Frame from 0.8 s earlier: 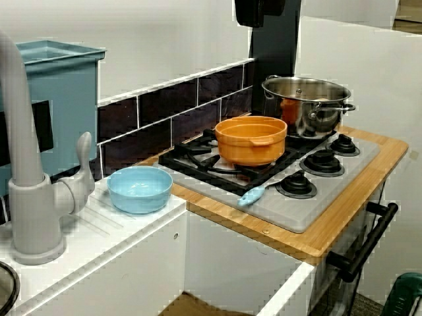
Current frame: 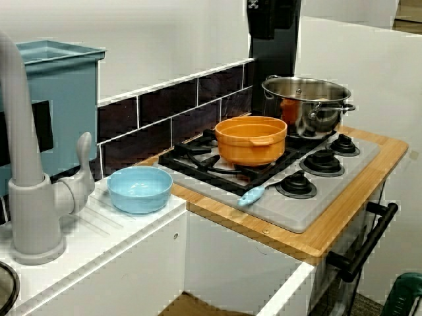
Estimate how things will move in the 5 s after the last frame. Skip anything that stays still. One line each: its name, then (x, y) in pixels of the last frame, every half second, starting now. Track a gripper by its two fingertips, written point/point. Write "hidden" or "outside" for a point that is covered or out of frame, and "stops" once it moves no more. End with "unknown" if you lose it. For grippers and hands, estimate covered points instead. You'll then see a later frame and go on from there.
black robot gripper: (261, 38)/(282, 28) (281, 42)/(301, 39) (294, 43)/(313, 40) (304, 43)/(324, 38) (307, 52)/(325, 47) (306, 63)/(323, 59) (298, 75)/(315, 71) (299, 93)/(316, 89) (302, 106)/(320, 103) (303, 108)/(320, 104) (303, 113)/(319, 108)

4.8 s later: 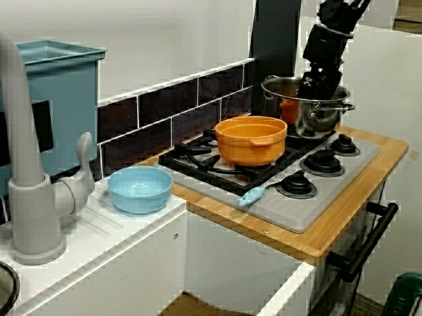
black robot gripper: (304, 109)/(320, 105) (302, 118)/(318, 114) (300, 125)/(316, 121) (300, 124)/(315, 120) (300, 104)/(312, 101) (300, 85)/(309, 82) (296, 83)/(309, 78) (291, 86)/(310, 78) (286, 89)/(308, 84) (276, 94)/(303, 90) (266, 99)/(299, 97)

